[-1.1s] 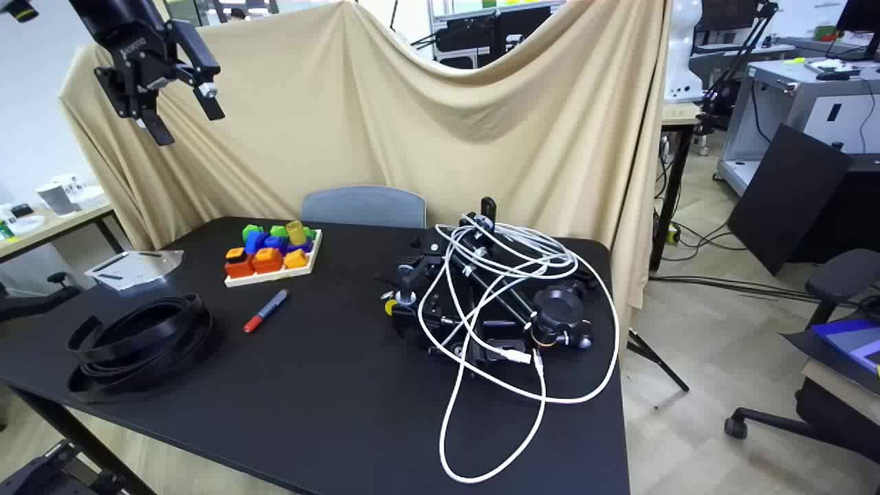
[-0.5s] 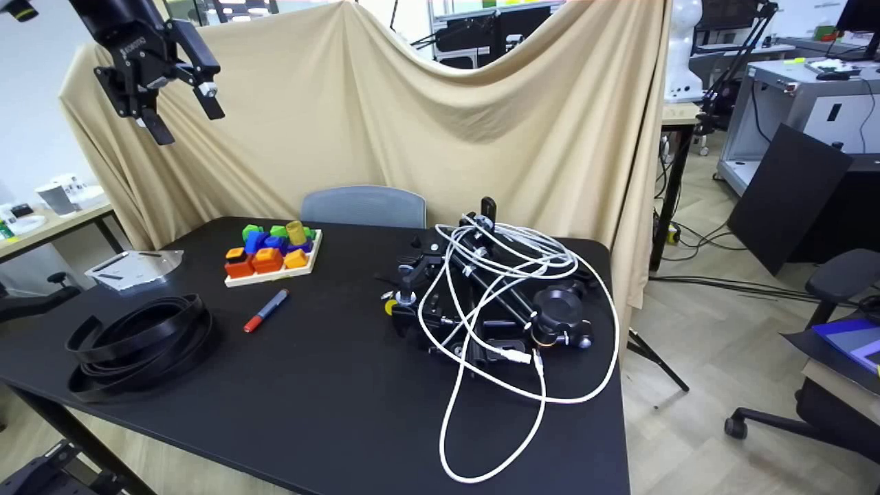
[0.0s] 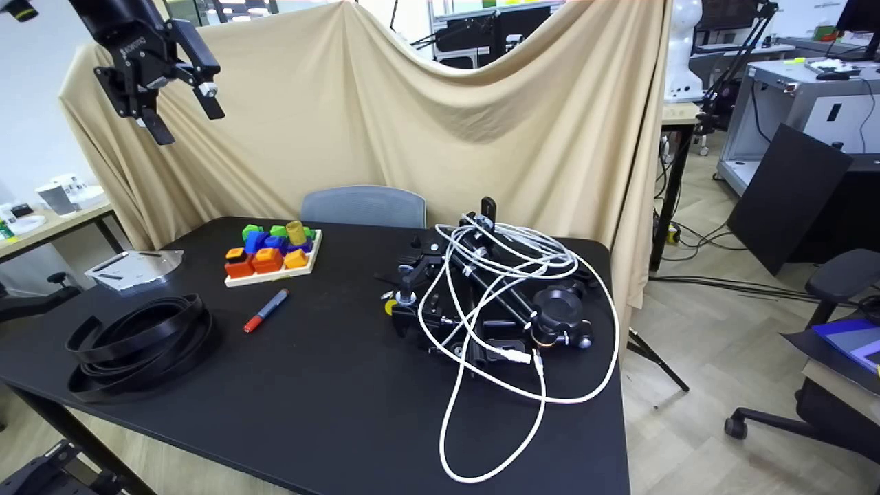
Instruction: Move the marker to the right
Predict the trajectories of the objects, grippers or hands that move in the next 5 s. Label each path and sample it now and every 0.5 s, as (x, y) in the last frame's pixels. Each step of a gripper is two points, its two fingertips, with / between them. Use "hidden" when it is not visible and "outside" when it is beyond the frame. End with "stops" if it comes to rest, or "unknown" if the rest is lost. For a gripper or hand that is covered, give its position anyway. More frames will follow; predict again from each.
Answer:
black robot gripper: (166, 143)/(217, 117) (166, 144)/(217, 118) (198, 177)/(243, 158) (224, 204)/(261, 197) (232, 230)/(263, 235) (231, 263)/(259, 272) (232, 280)/(263, 291) (232, 288)/(269, 295) (245, 304)/(282, 304) (258, 308)/(279, 308) (264, 302)/(280, 302)

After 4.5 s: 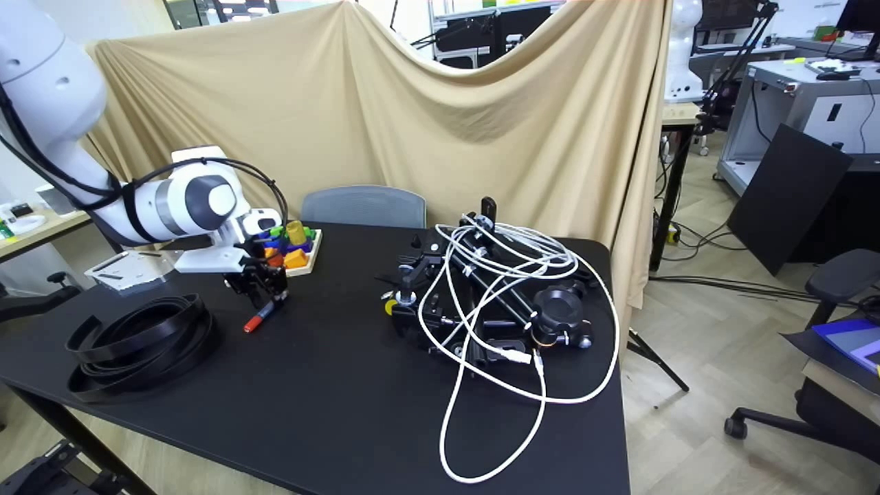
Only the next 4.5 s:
grey marker with red cap: (267, 311) (270, 304) (272, 298) (279, 309) (288, 332) (298, 351) (313, 353) (327, 350) (333, 346) (334, 346)
black robot gripper: (259, 308)/(279, 308) (265, 301)/(280, 301) (271, 294)/(281, 294) (280, 305)/(288, 305) (291, 326)/(299, 328) (303, 344)/(311, 347) (317, 345)/(325, 348) (330, 341)/(338, 344) (329, 334)/(349, 338) (322, 331)/(353, 336)

